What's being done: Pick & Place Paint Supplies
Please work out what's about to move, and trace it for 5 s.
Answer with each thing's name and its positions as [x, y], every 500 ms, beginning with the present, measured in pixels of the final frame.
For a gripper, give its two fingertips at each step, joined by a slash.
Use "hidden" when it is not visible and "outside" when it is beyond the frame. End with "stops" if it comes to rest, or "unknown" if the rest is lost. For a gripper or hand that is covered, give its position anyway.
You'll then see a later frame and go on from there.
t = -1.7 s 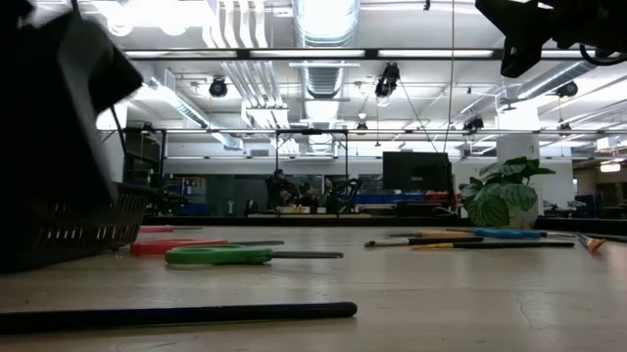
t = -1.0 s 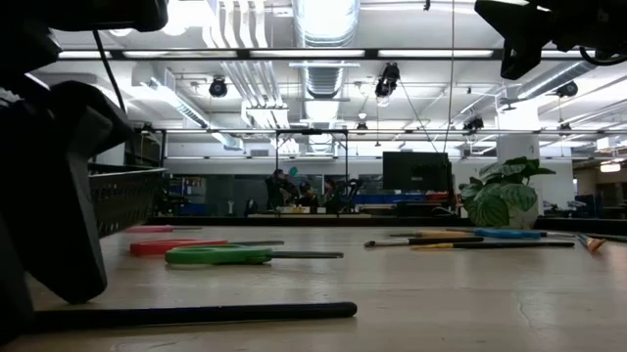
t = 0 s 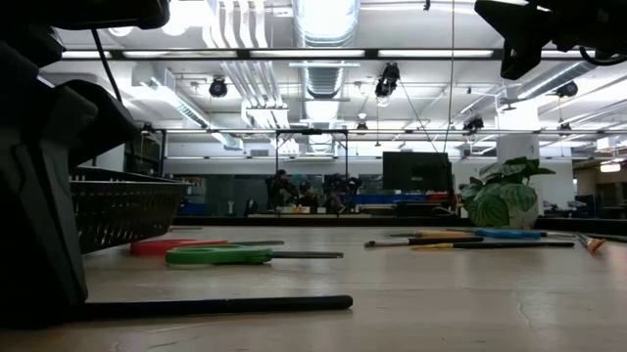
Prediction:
thick black paintbrush: [167, 309] [172, 291] [164, 232] [112, 120] [61, 8] hidden hidden hidden hidden hidden hidden
black plastic basket: [86, 210] [82, 212] [76, 216] stops
robot's left gripper: [62, 321]/[61, 322] [61, 291]/[60, 291] [83, 232]/[83, 232] [77, 94]/[77, 94] outside outside outside outside outside outside outside

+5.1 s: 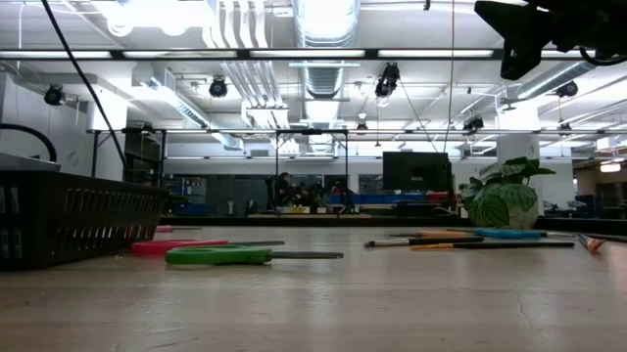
black paintbrush with dark bristles: [424, 242] [424, 242] [424, 242] [424, 242] [424, 242] [424, 242] [424, 242] [424, 242] [423, 241] [422, 241] [425, 213]
robot's left gripper: outside outside [300, 70]/[305, 56] [370, 143]/[383, 124] [369, 144]/[385, 129] [395, 199]/[413, 193] [383, 234]/[401, 236] [375, 241]/[392, 243] [381, 243]/[382, 243] [382, 243]/[382, 243] [386, 236]/[387, 236]

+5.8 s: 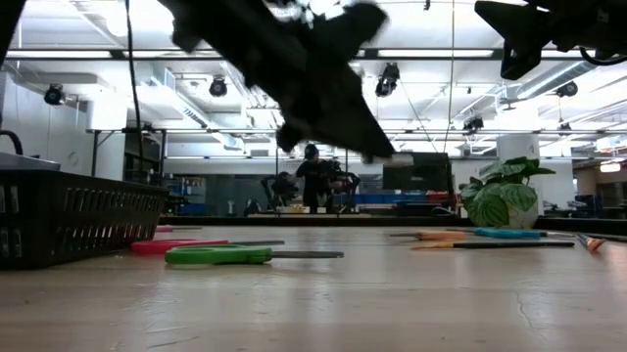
black paintbrush with dark bristles: [429, 159] [349, 50] [279, 3] hidden hidden hidden hidden hidden hidden hidden hidden
robot's left gripper: [388, 154]/[389, 153] [278, 36]/[278, 35] outside outside outside outside outside outside outside [104, 30]/[86, 3] [250, 30]/[244, 7]

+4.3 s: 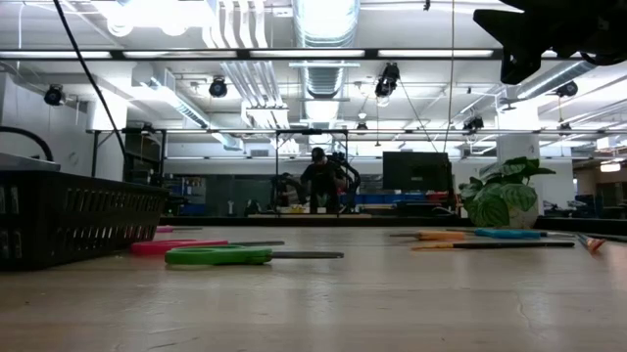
robot's left gripper: outside [225, 39]/[218, 15] outside [214, 34]/[201, 8] [210, 47]/[197, 23] [201, 77]/[188, 58] stops
robot's right gripper: outside/[474, 13] outside/[474, 14] outside/[474, 17] outside/[474, 20] [486, 1]/[471, 21] outside/[470, 15] [477, 99]/[468, 112] [483, 151]/[468, 157] [492, 214]/[478, 210] [489, 233]/[478, 229] [505, 259]/[492, 253]

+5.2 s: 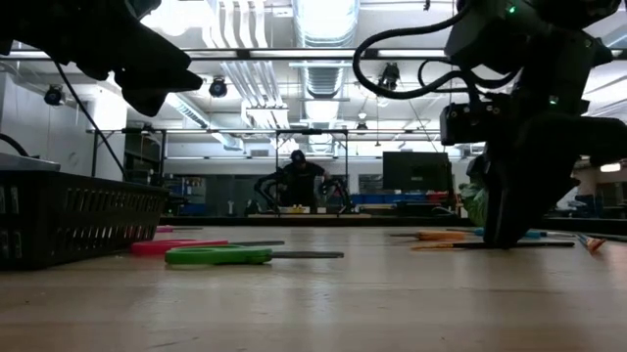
black paintbrush with gold tip: [493, 245] [494, 245] [497, 244] [493, 240] [475, 225] [406, 144] [301, 49] [254, 35] [240, 31] [224, 57] [207, 69]
blue paintbrush: [587, 241] [588, 241] [595, 240] [605, 240] stops
robot's left gripper: [200, 81]/[187, 62] [200, 81]/[187, 62] [200, 81]/[187, 62] [200, 81]/[187, 62] [199, 83]/[186, 63] [199, 83]/[186, 63] [211, 68]/[199, 56] [217, 50]/[207, 36] stops
robot's right gripper: [507, 256]/[496, 253] [500, 256]/[491, 252] [494, 254]/[493, 254] [490, 250]/[490, 250] [469, 232]/[469, 232] [381, 156]/[380, 156] [290, 3]/[290, 4] [237, 6]/[237, 7] [229, 2]/[229, 3] [214, 52]/[215, 52] [198, 56]/[198, 56]

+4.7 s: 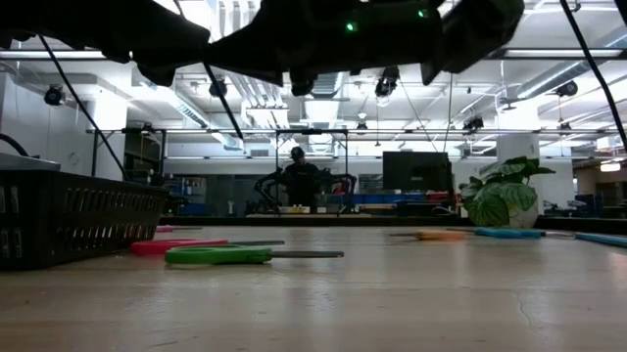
robot's left gripper: [217, 50]/[207, 36] [217, 50]/[207, 36] [217, 50]/[207, 36] [217, 50]/[208, 38] [213, 45]/[212, 44] [212, 45]/[212, 45] [211, 46]/[211, 45] stops

